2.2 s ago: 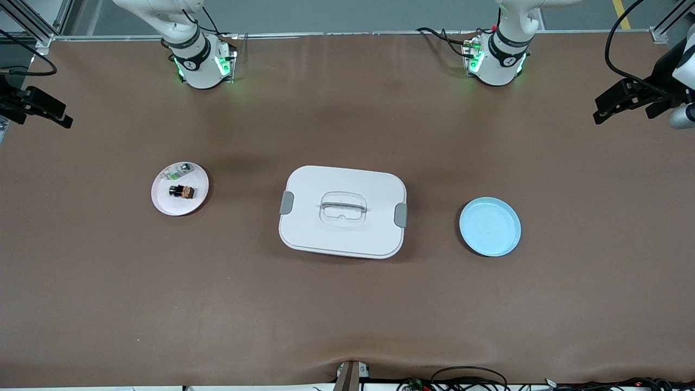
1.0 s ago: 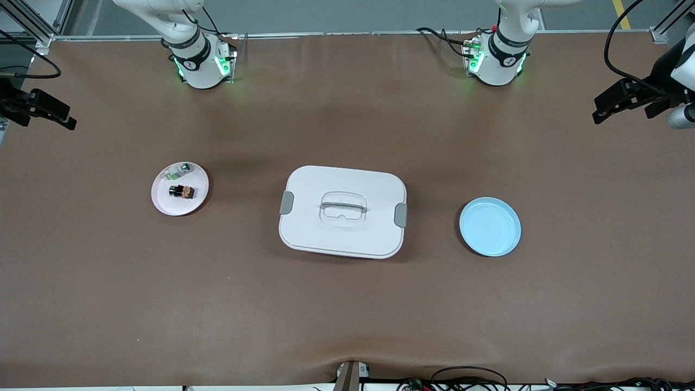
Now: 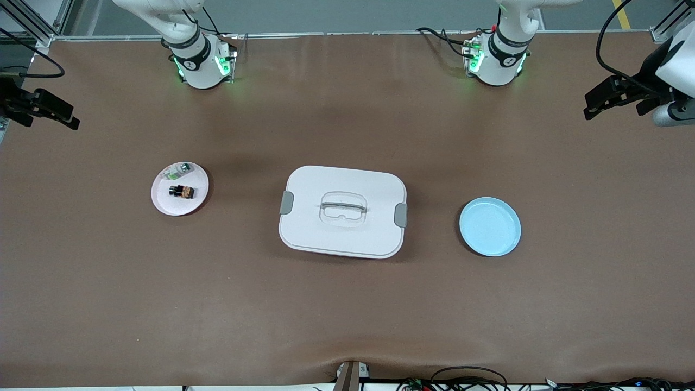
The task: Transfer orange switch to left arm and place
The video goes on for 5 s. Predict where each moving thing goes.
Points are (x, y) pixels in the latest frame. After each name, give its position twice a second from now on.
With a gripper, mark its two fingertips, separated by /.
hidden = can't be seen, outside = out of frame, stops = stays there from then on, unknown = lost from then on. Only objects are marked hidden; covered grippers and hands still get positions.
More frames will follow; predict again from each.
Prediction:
robot's right gripper: (34, 123)/(77, 126) (31, 123)/(74, 126) (26, 123)/(70, 125) (23, 123)/(68, 124) (25, 124)/(70, 125) (74, 120)/(116, 122) (118, 136)/(154, 138) (140, 150)/(172, 152) (148, 171)/(178, 174) (155, 180)/(184, 183) (158, 183)/(186, 186)

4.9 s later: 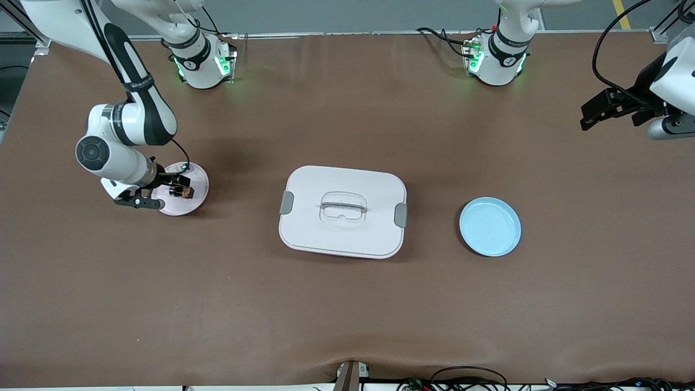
orange and black switch: (181, 191) (181, 191) (181, 191) (181, 191) (181, 191) (181, 191) (181, 191) (181, 191) (181, 191) (179, 188) (162, 171)
robot's left gripper: (585, 126)/(632, 122) (586, 126)/(633, 122) (586, 126)/(633, 122) (586, 126)/(633, 122) (587, 128)/(634, 124) (588, 128)/(635, 124) (588, 128)/(635, 124) (588, 128)/(635, 124) (580, 129)/(627, 125) (538, 123)/(583, 126) (505, 119)/(546, 131)
robot's right gripper: (157, 182)/(184, 185) (159, 187)/(187, 190) (161, 190)/(188, 192) (167, 188)/(194, 190) (168, 188)/(195, 190) (168, 189)/(194, 190) (166, 189)/(192, 191) (165, 191)/(192, 193) (170, 192)/(190, 194) (168, 188)/(189, 190) (145, 170)/(168, 172)

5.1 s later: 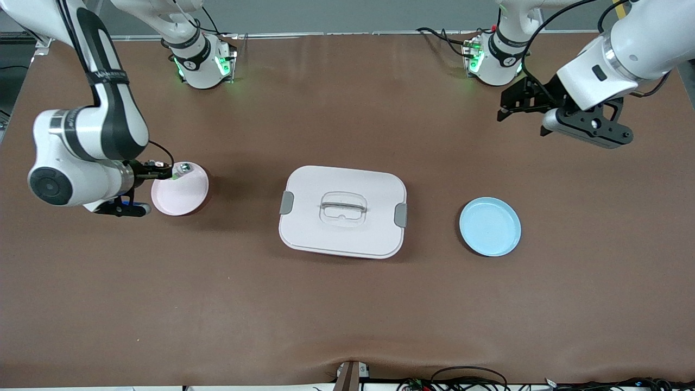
orange and black switch: (160, 168) (178, 149) (223, 137) (273, 129) (314, 131) (352, 134) (360, 137) (367, 140) stops
robot's left gripper: (501, 117)/(540, 131) (465, 109)/(503, 127) (428, 100)/(462, 122) (388, 87)/(420, 110) (364, 85)/(398, 101) (356, 98)/(388, 112) (359, 105)/(386, 116) (376, 121)/(402, 130) (374, 136)/(397, 143) (364, 137)/(386, 144) (359, 144)/(370, 148)
robot's right gripper: (143, 168)/(167, 169) (160, 147)/(186, 152) (210, 128)/(235, 138) (263, 118)/(285, 134) (311, 117)/(328, 138) (352, 124)/(364, 147) (368, 128)/(379, 151) stops

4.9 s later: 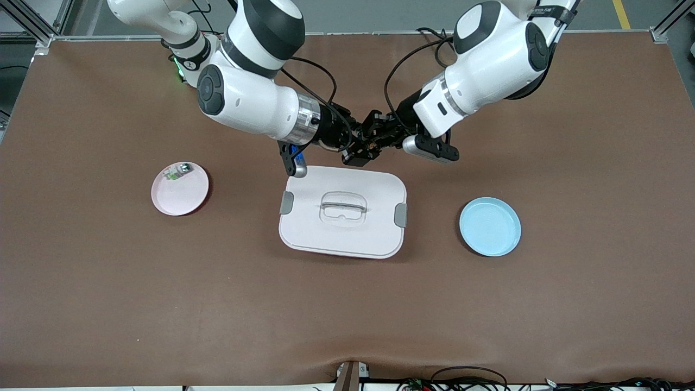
orange and black switch: (368, 142) (369, 143) (381, 150) (432, 168) (479, 173) (504, 184) (498, 199) (492, 214) (489, 224) stops
robot's left gripper: (358, 143)/(372, 147) (359, 144)/(371, 148) (370, 152)/(382, 155) (430, 172)/(444, 174) (478, 178)/(492, 183) (508, 187)/(518, 197) (502, 206)/(508, 217) (495, 219)/(499, 229) (492, 221)/(494, 232) (495, 217)/(506, 244) (508, 203)/(534, 229)
robot's right gripper: (366, 131)/(377, 154) (366, 131)/(377, 155) (363, 128)/(377, 159) (343, 124)/(363, 152) (261, 121)/(293, 138) (189, 121)/(229, 127) (111, 121)/(151, 121) (60, 125)/(98, 124) (60, 137)/(99, 137) (61, 135)/(101, 134) (44, 134)/(87, 134)

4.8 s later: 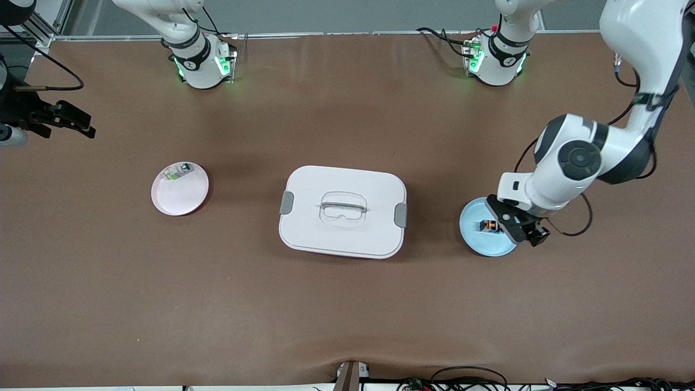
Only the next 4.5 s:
robot's left gripper: (503, 212)/(523, 239) (513, 195)/(547, 218) (525, 188)/(567, 197) (544, 176)/(588, 176) (571, 159)/(617, 156) (587, 127)/(635, 123) (594, 109)/(643, 105) (595, 107)/(644, 104) (593, 106)/(641, 106) (591, 108)/(639, 109)
robot's right gripper: (52, 134)/(93, 134) (40, 136)/(83, 136) (41, 141)/(85, 141) (44, 142)/(87, 142) (42, 144)/(85, 144) (32, 143)/(76, 144) (22, 141)/(67, 141) stops

